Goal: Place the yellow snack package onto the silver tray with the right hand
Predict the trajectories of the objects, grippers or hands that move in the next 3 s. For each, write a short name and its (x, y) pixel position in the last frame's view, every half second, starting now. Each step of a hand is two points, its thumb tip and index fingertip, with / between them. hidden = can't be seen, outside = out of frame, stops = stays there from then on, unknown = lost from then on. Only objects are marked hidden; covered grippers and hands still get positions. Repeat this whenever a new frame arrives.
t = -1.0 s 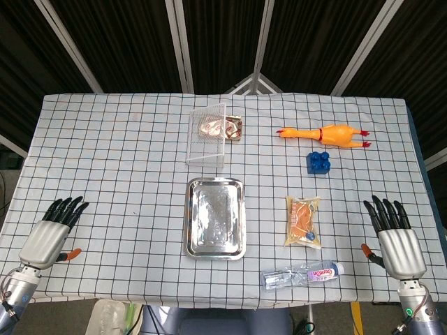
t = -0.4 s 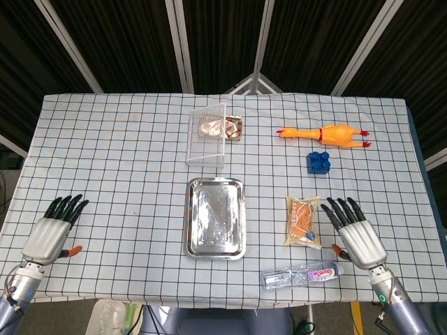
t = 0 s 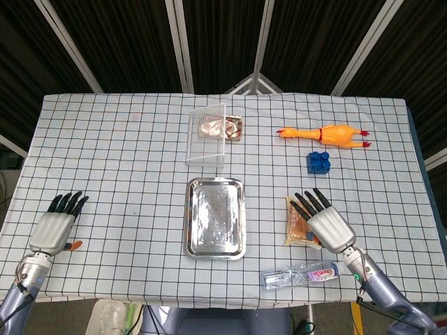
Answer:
yellow snack package: (302, 222) (304, 223) (312, 231) (287, 224) (246, 218) (223, 215) (218, 213)
right robot hand: (313, 237)/(291, 202) (302, 236)/(283, 214) (306, 236)/(291, 227) (281, 229)/(265, 221) (240, 224)/(225, 215) (215, 222)/(197, 204) (222, 226)/(201, 200)

